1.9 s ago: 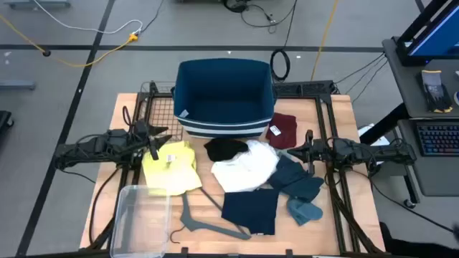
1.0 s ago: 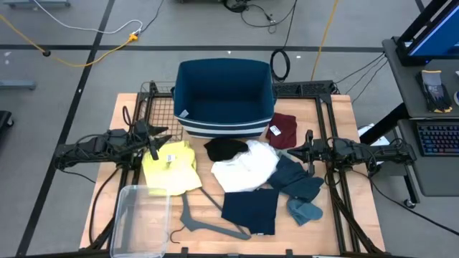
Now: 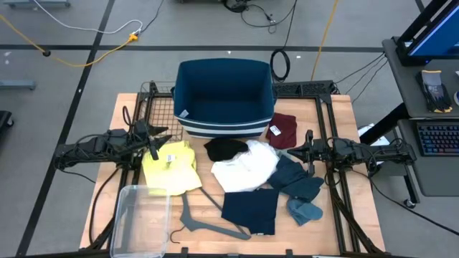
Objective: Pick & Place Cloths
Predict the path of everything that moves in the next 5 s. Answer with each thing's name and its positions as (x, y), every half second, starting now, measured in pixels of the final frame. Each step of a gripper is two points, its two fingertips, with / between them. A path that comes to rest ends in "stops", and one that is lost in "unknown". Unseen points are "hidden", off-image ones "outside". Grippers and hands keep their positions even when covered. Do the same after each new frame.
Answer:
robot's right gripper: (286, 155)/(286, 154) (286, 154)/(286, 154) (286, 153)/(286, 153) (288, 150)/(288, 150) (288, 149)/(288, 149) (291, 144)/(291, 144) (290, 144)/(290, 144) (281, 166)/(281, 166) (281, 167)/(281, 167) (297, 173)/(297, 172) (300, 178)/(301, 171)

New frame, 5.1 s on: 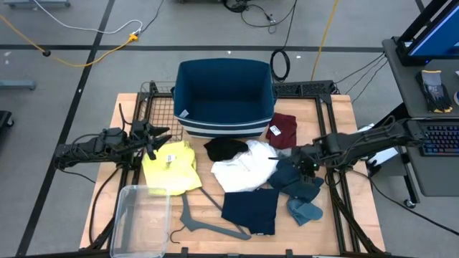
dark blue cloth: (295, 178) (295, 178) (288, 177) (282, 176) (263, 163) (254, 155) (245, 146) (245, 134) (246, 128) (243, 131) (241, 134)
robot's left gripper: (170, 129)/(172, 136) (170, 129)/(172, 136) (169, 125)/(170, 132) (163, 119)/(164, 126) (154, 112)/(151, 119) (168, 116)/(163, 122) (200, 118)/(197, 127) (224, 127)/(221, 138) (239, 126)/(237, 142) (247, 125)/(246, 140) (246, 134)/(246, 135)
robot's right gripper: (301, 179)/(303, 170) (300, 181)/(302, 174) (303, 181)/(303, 181) (289, 174)/(289, 174) (275, 157)/(275, 157) (265, 147)/(265, 147) (254, 134)/(254, 134) (251, 123)/(251, 123) (249, 115)/(249, 115) (240, 119)/(240, 119) (240, 125)/(240, 124)

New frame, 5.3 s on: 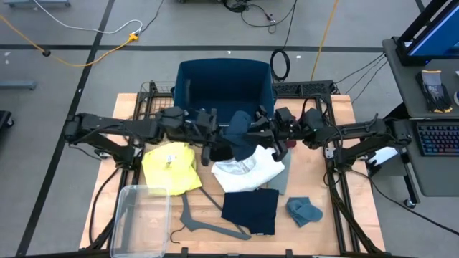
dark blue cloth: (240, 135) (199, 112) (159, 88) (141, 80) (139, 85) (145, 97) (155, 110) (160, 117) (162, 117) stops
robot's left gripper: (237, 138)/(237, 138) (198, 116)/(198, 116) (162, 84)/(162, 84) (144, 74)/(144, 75) (144, 75)/(144, 75) (147, 90)/(147, 90) (160, 103)/(161, 103) (163, 111)/(165, 112) (159, 111)/(169, 112) (154, 106)/(166, 108) (160, 94)/(170, 97)
robot's right gripper: (244, 136)/(242, 131) (253, 141)/(250, 134) (258, 135)/(258, 135) (259, 136)/(259, 136) (259, 137)/(259, 137) (259, 137)/(259, 137) (259, 137)/(259, 137) (259, 137)/(259, 137) (259, 140)/(259, 140) (277, 127)/(277, 127) (294, 125)/(294, 125)

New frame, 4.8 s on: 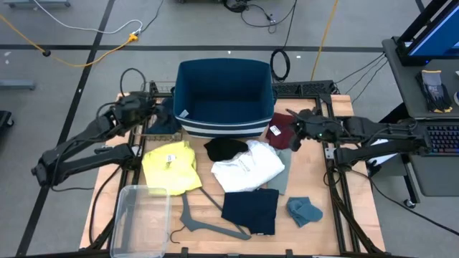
maroon cloth: (282, 131) (282, 131) (282, 131) (282, 131) (282, 131) (283, 131) (283, 130) (289, 132) (293, 131) (289, 102) (266, 103)
robot's left gripper: (157, 99)/(168, 101) (164, 90)/(173, 95) (166, 88)/(174, 94) (169, 89)/(175, 96) (168, 86)/(174, 93) (168, 86)/(174, 93) (168, 86)/(174, 94) (168, 86)/(174, 94) (170, 88)/(174, 94) (171, 87)/(171, 96) (181, 95)/(179, 106)
robot's right gripper: (288, 125)/(288, 125) (290, 125)/(291, 124) (286, 125)/(293, 121) (291, 132)/(300, 128) (290, 135)/(298, 132) (286, 139)/(294, 135) (290, 141)/(295, 140) (295, 140)/(295, 140) (297, 128)/(297, 127) (293, 93)/(293, 93) (270, 98)/(270, 98)

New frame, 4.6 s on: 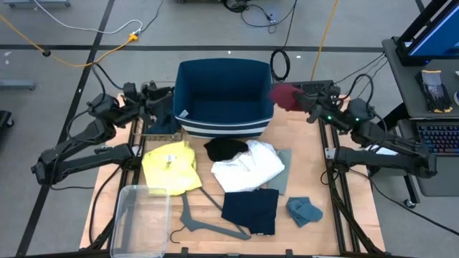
maroon cloth: (288, 97) (263, 104) (237, 110) (220, 116) (222, 114) (225, 112) (214, 108) (199, 103) (177, 93) (150, 79) (148, 93)
robot's left gripper: (171, 88)/(171, 97) (184, 96)/(182, 107) (200, 103)/(198, 115) (203, 107)/(201, 121) (213, 109)/(214, 125) (227, 106)/(230, 122) (229, 118)/(229, 119) (206, 111)/(206, 112) (174, 85)/(175, 85) (153, 79)/(154, 79) (151, 89)/(152, 89)
robot's right gripper: (292, 92)/(292, 92) (266, 99)/(266, 99) (241, 104)/(241, 104) (224, 109)/(224, 109) (218, 109)/(218, 109) (217, 115)/(217, 115) (218, 122)/(218, 122) (228, 136)/(227, 134) (244, 138)/(243, 135) (259, 125)/(259, 125) (273, 119)/(273, 119)

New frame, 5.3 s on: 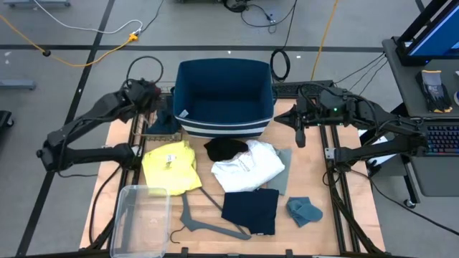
maroon cloth: (148, 102) (153, 113) (155, 114) (153, 114) (151, 114) (151, 114) (151, 114) (151, 114) (151, 114) hidden hidden
robot's left gripper: (153, 97)/(154, 97) (156, 103)/(157, 103) (154, 105)/(159, 104) (152, 106)/(164, 104) (153, 97)/(163, 95) (159, 88)/(164, 91) (172, 96)/(174, 104) (181, 102)/(180, 114) (181, 104)/(180, 115) (181, 104)/(180, 115) (182, 110)/(182, 121)
robot's right gripper: (274, 119)/(274, 119) (274, 121)/(274, 121) (274, 121)/(274, 121) (274, 121)/(274, 121) (275, 122)/(275, 122) (277, 131)/(277, 131) (280, 144)/(280, 144) (263, 152)/(263, 152) (260, 171)/(260, 171) (273, 193)/(272, 191) (275, 203)/(272, 193)

